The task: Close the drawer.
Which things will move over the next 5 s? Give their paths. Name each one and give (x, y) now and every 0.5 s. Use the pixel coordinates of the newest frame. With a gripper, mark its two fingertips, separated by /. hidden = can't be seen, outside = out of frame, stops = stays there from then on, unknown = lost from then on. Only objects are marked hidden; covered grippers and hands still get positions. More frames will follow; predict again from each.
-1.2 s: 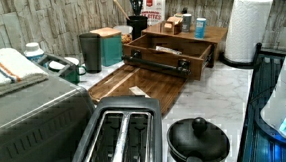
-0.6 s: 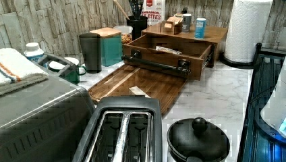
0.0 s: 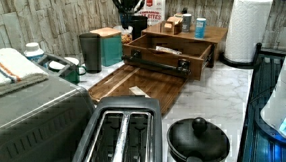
wooden drawer with black handle: (166, 57) (166, 57) (166, 57) (166, 57) (166, 57) (168, 55) (172, 51) (176, 48) (178, 47) stops
robot gripper: (124, 28)/(126, 29) (132, 47)/(135, 48) (133, 65)/(136, 66) (141, 75)/(144, 75) (143, 76)/(146, 77) (146, 70)/(149, 71) (152, 63)/(155, 64) (158, 59)/(160, 60) (161, 56)/(164, 57) stops

